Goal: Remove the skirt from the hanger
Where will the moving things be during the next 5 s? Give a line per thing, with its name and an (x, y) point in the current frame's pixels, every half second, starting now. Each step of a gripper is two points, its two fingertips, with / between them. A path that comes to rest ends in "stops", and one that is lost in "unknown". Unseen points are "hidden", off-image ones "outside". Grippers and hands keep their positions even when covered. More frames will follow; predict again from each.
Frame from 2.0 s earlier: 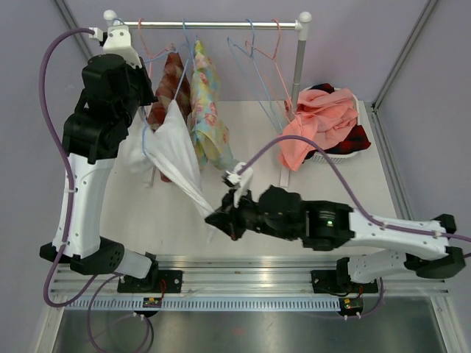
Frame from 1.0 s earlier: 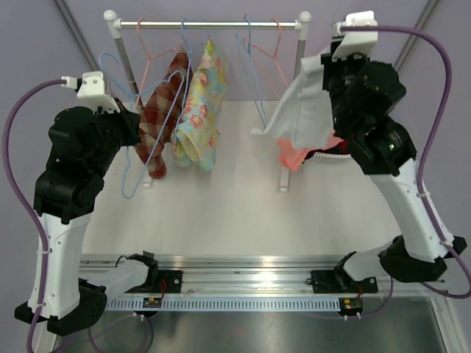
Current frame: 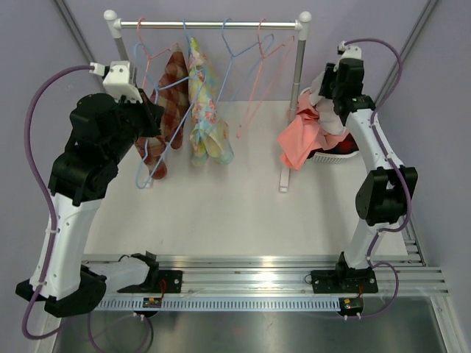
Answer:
pastel floral skirt: (207, 113) (219, 112) (207, 112) (207, 114) (209, 111) (205, 114) (211, 112) (202, 111) (208, 114) (203, 117) (199, 119)
red plaid skirt: (164, 114) (168, 117) (169, 115) (172, 121) (173, 121) (169, 118) (170, 121) (168, 119) (169, 124) (168, 121) (168, 117)
blue wire hanger: (162, 110) (168, 93) (154, 83) (157, 77) (177, 78) (172, 81) (178, 78) (171, 82) stops
blue wire hanger: (194, 81) (205, 79) (198, 80) (196, 80) (196, 78) (195, 80) (198, 78) (193, 81) (194, 81) (189, 80) (183, 80)
pink wire hanger: (152, 77) (153, 79) (154, 79) (161, 78) (163, 76) (153, 79) (154, 79) (153, 79) (155, 79) stops
robot's left gripper: (163, 108)/(163, 108) (177, 89)/(178, 89) (154, 84)/(154, 84) (159, 56)/(159, 56) (182, 75)/(182, 75) (154, 78)/(179, 74) (173, 72)/(193, 70) (190, 78)/(206, 78) (201, 79)/(201, 79) (205, 64)/(205, 64) (188, 69)/(188, 69)
robot's right gripper: (323, 85)/(335, 86) (309, 126)/(333, 133) (309, 135)/(331, 141) (308, 141)/(331, 147) (309, 143)/(331, 148) (311, 145)/(333, 150) (311, 147)/(333, 152) (310, 149)/(332, 154) (309, 151)/(331, 156) (303, 148)/(323, 151) (236, 158)/(246, 137)

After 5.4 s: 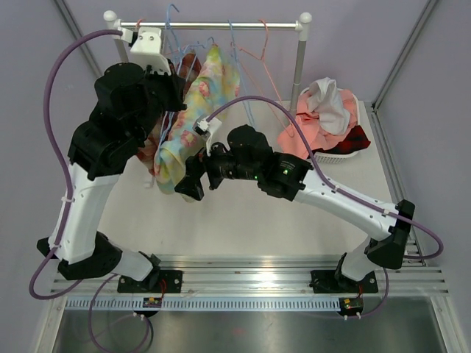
pastel floral skirt: (195, 121) (226, 125) (258, 140) (324, 168) (333, 111) (347, 105) (346, 134) stops
red plaid skirt: (167, 114) (167, 114) (169, 114) (180, 109) (179, 108) (179, 109) (175, 110) (175, 117) (172, 114) (166, 116) (167, 111)
blue wire hanger: (179, 79) (178, 85) (175, 91) (179, 105) (179, 114) (180, 110) (187, 89) (202, 73) (205, 79) (209, 78) (210, 78)
pink wire hanger: (158, 77) (158, 77) (158, 77) (160, 75) (160, 75) (159, 75) (154, 76) (150, 77) (152, 76) (148, 77) (146, 78)
robot's left gripper: (183, 80)/(183, 80) (171, 84)/(171, 84) (173, 87)/(173, 87) (176, 102)/(176, 102) (178, 111)/(178, 111) (181, 112)/(181, 112) (182, 81)/(182, 82) (204, 62)/(204, 62) (201, 81)/(209, 82) (143, 70)/(171, 68) (116, 78)/(145, 71)
robot's right gripper: (176, 187)/(193, 168) (202, 179)/(202, 179) (332, 145)/(332, 145) (318, 97)/(318, 97) (400, 19)/(400, 19) (369, 29)/(369, 29) (308, 125)/(329, 133) (297, 150)/(315, 156) (296, 157)/(314, 163) (297, 162)/(315, 166) (297, 164)/(314, 168)

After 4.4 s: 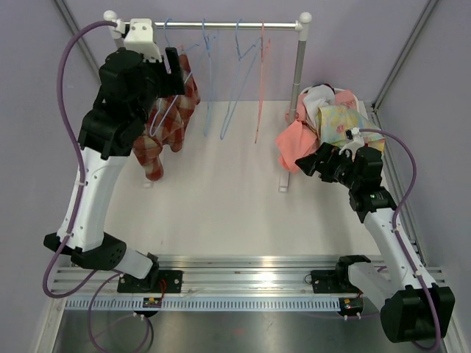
red plaid skirt: (166, 116) (167, 112) (168, 108) (157, 121) (149, 140) (142, 152) (140, 155) (173, 165) (261, 186) (335, 166) (338, 116)
blue wire hanger: (169, 81) (170, 81) (170, 81) (176, 79) (179, 79) (183, 74) (183, 74) (184, 74) (184, 74) (182, 75) (182, 77)
pink wire hanger: (149, 77) (147, 78) (145, 79) (141, 70) (127, 83) (126, 93) (125, 96) (128, 99) (124, 105) (126, 117) (132, 122)
robot's left gripper: (154, 70)/(181, 70) (114, 76)/(144, 69) (150, 89)/(152, 89) (144, 75)/(144, 75) (130, 89)/(130, 89) (129, 102)/(129, 102) (125, 104)/(126, 104) (124, 107)/(124, 107) (118, 112)/(118, 112) (122, 126)/(122, 126) (127, 130)/(127, 130)
robot's right gripper: (297, 161)/(314, 166) (297, 164)/(314, 168) (296, 165)/(314, 169) (295, 165)/(312, 169) (224, 169)/(234, 153) (138, 179)/(153, 157) (147, 184)/(147, 183) (242, 199)/(242, 198) (301, 153)/(302, 152) (340, 81)/(341, 81) (381, 8)/(382, 8)

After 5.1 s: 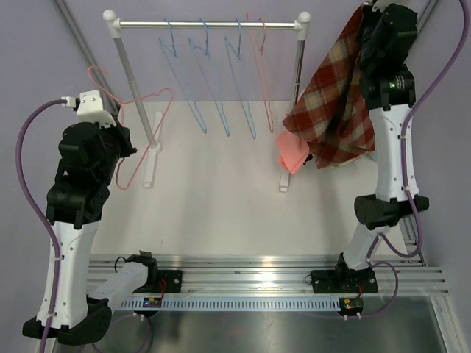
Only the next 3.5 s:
red plaid skirt: (339, 103) (335, 130) (346, 146) stops
blue wire hanger: (210, 78) (210, 78) (209, 77) (204, 69) (207, 74) (205, 75) (211, 75) (211, 75)
pink wire hanger: (134, 124) (140, 113) (141, 64) (164, 60) (167, 73) (165, 76) (168, 76) (171, 72)
robot's left gripper: (127, 130)/(128, 130) (134, 119)/(134, 119) (135, 68)/(135, 68) (160, 63)/(160, 63) (169, 83)/(169, 83) (142, 85)/(172, 84) (121, 135)/(153, 131) (130, 186)/(159, 183)
robot's right gripper: (374, 13)/(375, 13) (316, 91)/(338, 100) (306, 139)/(327, 149) (302, 155)/(321, 164) (301, 156)/(320, 165) (303, 157)/(322, 166) (314, 149)/(335, 153) (320, 179)/(335, 183)

